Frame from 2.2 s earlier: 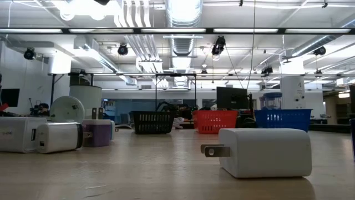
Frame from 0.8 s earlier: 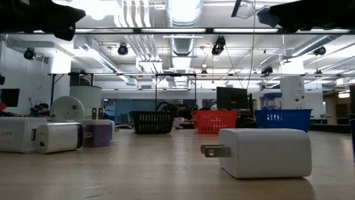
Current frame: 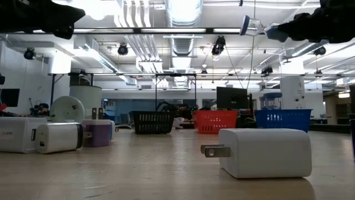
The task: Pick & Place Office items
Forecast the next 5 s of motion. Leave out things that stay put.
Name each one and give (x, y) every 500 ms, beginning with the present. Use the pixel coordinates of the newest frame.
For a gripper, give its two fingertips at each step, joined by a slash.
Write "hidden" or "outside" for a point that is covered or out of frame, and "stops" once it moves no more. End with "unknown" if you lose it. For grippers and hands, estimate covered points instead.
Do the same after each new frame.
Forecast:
clear hourglass with blue caps: (264, 29) (265, 36) (265, 36) (265, 34) (267, 30) (268, 26) (290, 34) (291, 55) (291, 73) (286, 86) (284, 99)
robot's right gripper: (278, 28)/(272, 28) (278, 34)/(272, 34) (278, 35)/(272, 34) (278, 35)/(272, 34) (270, 19)/(268, 21) (271, 16)/(271, 19) (295, 23)/(294, 26) (293, 43)/(290, 48) (291, 63)/(289, 66) (285, 75)/(283, 78) (283, 90)/(280, 92)

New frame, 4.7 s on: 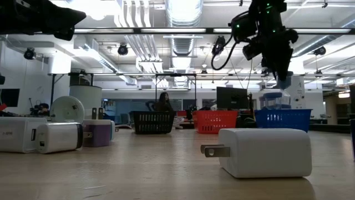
clear hourglass with blue caps: (284, 91) (284, 104) (285, 113) stops
robot's left gripper: (85, 18)/(84, 17) (85, 18)/(84, 17) (85, 18)/(84, 17) (85, 18)/(84, 17) (85, 18)/(84, 17) (85, 18)/(84, 17) (85, 18)/(85, 18) (85, 18)/(85, 18) (88, 17)/(87, 16) (89, 25)/(89, 25) (90, 29)/(90, 29)
robot's right gripper: (282, 80)/(280, 83) (284, 95)/(280, 97) (285, 106)/(281, 108) (283, 105)/(278, 106) (282, 102)/(277, 104) (295, 84)/(289, 88) (253, 36)/(252, 40) (255, 31)/(255, 31) (266, 32)/(266, 33) (274, 34)/(274, 34) (272, 38)/(272, 38)

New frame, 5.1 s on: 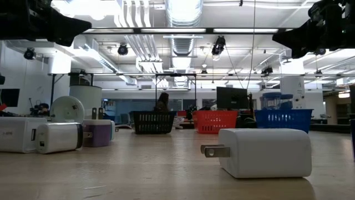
robot's right gripper: (272, 38)/(272, 38) (273, 37)/(273, 37) (268, 38)/(268, 38) (267, 39)/(266, 39) (257, 50)/(258, 50) (245, 47)/(245, 47) (242, 38)/(242, 38) (271, 35)/(271, 35) (275, 41)/(274, 41) (283, 58)/(283, 58) (319, 57)/(296, 67)

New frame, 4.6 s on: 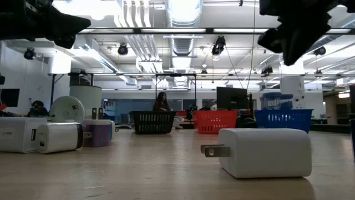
robot's right gripper: (290, 64)/(288, 64) (326, 52)/(297, 66) outside/(304, 64) outside/(335, 84) outside/(310, 45) outside/(316, 75) outside/(324, 102) outside/(329, 108) outside/(336, 122) outside/(330, 129) outside/(331, 139)

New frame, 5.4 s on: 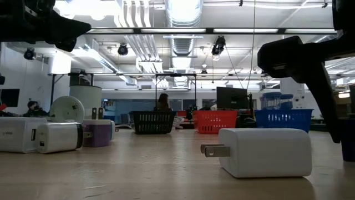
dark blue oblong item: (351, 139) (347, 100) (270, 11) (248, 6) (253, 19) (256, 31) (259, 34) (265, 29) (271, 27) stops
robot's right gripper: outside/(340, 140) outside/(321, 102) outside outside/(233, 9) (257, 13)/(249, 27) (259, 25)/(253, 35) (263, 24)/(257, 34) (269, 23)/(262, 33) (278, 19)/(270, 28) (277, 21)/(270, 29) (277, 22)/(270, 30)

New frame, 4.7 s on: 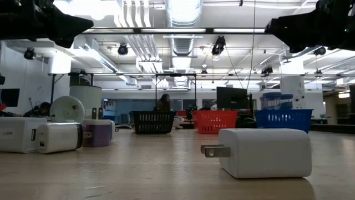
dark blue oblong item: (272, 26) (271, 28) (266, 32) (257, 37) (247, 43) (233, 66) (218, 92) (208, 113) (208, 120) hidden hidden
robot's right gripper: (277, 21)/(270, 29) (276, 23)/(269, 31) (273, 27)/(267, 35) (267, 34)/(263, 42) (246, 37)/(247, 44) (224, 59)/(225, 60) (212, 80)/(212, 79) (207, 107)/(206, 106) (204, 120)/(203, 119) (203, 115)/(203, 113) (206, 100)/(205, 100)

